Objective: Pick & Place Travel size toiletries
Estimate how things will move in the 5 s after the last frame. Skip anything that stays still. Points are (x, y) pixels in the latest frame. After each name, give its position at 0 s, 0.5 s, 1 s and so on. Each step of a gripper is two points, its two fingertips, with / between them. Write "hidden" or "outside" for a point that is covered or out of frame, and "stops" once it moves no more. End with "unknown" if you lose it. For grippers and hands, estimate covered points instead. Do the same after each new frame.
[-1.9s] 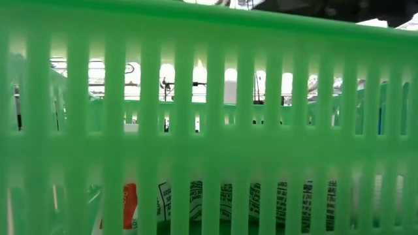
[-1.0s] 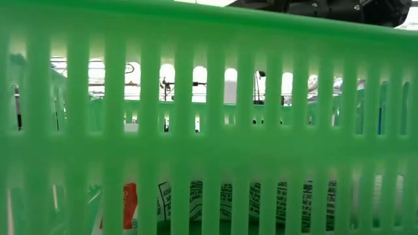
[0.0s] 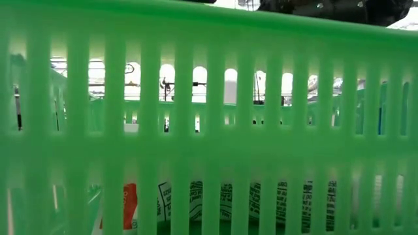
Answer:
left gripper: outside outside outside outside outside outside outside (56, 66)/(91, 68) (66, 82)/(92, 85) (74, 89)/(93, 91) (79, 91)/(96, 90)
right gripper: (247, 42)/(268, 46) (310, 10)/(317, 12) (374, 8)/(383, 8) outside outside outside outside (384, 24)/(396, 33) (355, 19)/(375, 37) (352, 25)/(370, 40) (351, 36)/(366, 44)

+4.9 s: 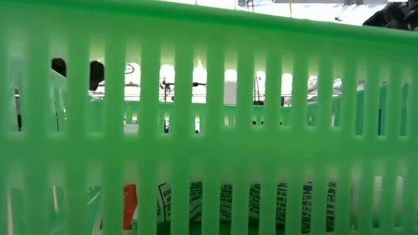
left gripper: (77, 90)/(93, 91) (86, 94)/(108, 86) (110, 65)/(114, 80) (111, 76)/(116, 82) (113, 72)/(116, 77) stops

